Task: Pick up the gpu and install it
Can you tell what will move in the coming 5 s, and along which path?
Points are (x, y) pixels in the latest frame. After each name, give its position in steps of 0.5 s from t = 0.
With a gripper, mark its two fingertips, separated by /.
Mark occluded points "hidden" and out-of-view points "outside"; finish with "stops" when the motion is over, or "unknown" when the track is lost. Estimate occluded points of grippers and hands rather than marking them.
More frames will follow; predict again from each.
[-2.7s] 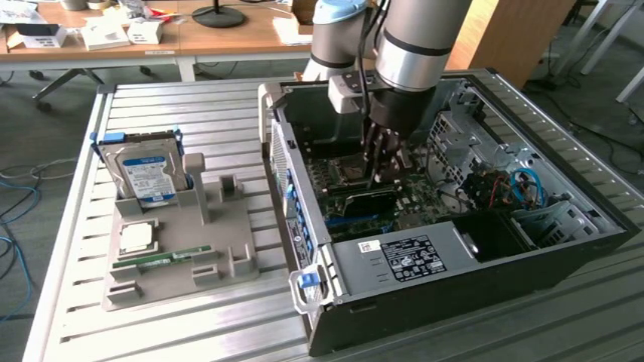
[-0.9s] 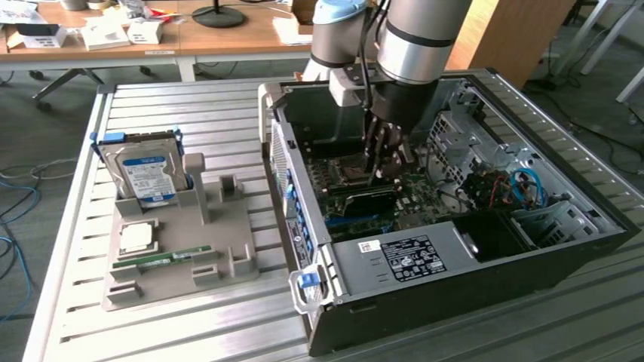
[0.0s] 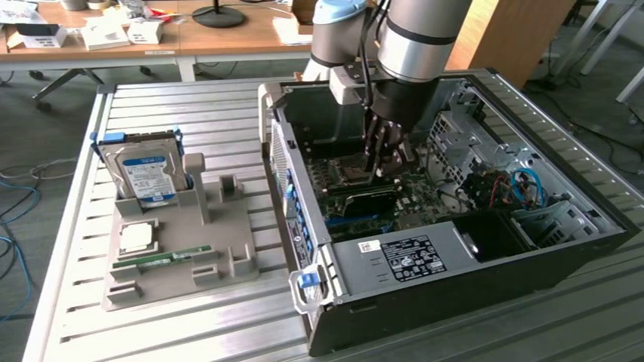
gripper: (370, 171)/(376, 182) (370, 171)/(376, 182) (370, 171)/(376, 182) (372, 174)/(374, 179) (373, 176)/(373, 177) (373, 176)/(373, 177) (372, 179)/(372, 179) (371, 181)/(372, 181) (371, 181)/(371, 182) (367, 181)/(367, 181) (362, 180)/(362, 180)

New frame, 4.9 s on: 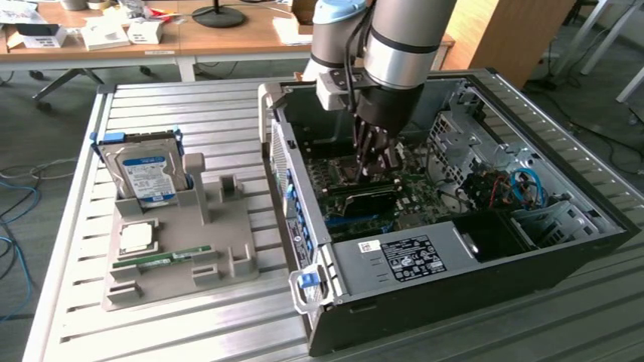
gripper: (363, 180)/(363, 180) (361, 182)/(361, 182) (360, 184)/(360, 184) (359, 185)/(360, 185) (358, 187)/(359, 187) stops

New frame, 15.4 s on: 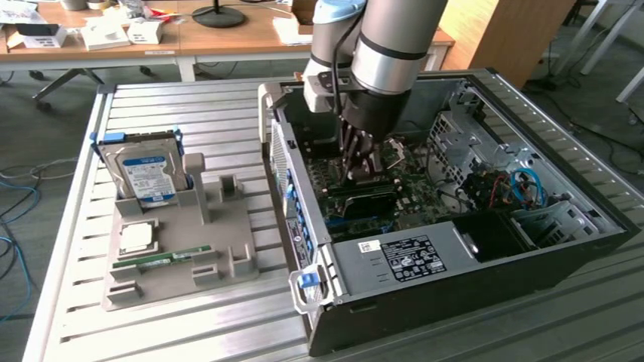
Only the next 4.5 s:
gripper: (348, 184)/(348, 184) (340, 185)/(340, 185) (331, 186)/(332, 186) (324, 186)/(324, 186) (316, 186)/(317, 186) (311, 186)/(311, 186) (309, 186)/(310, 186) (311, 185)/(311, 186) (317, 184)/(317, 185) (326, 183)/(326, 183)

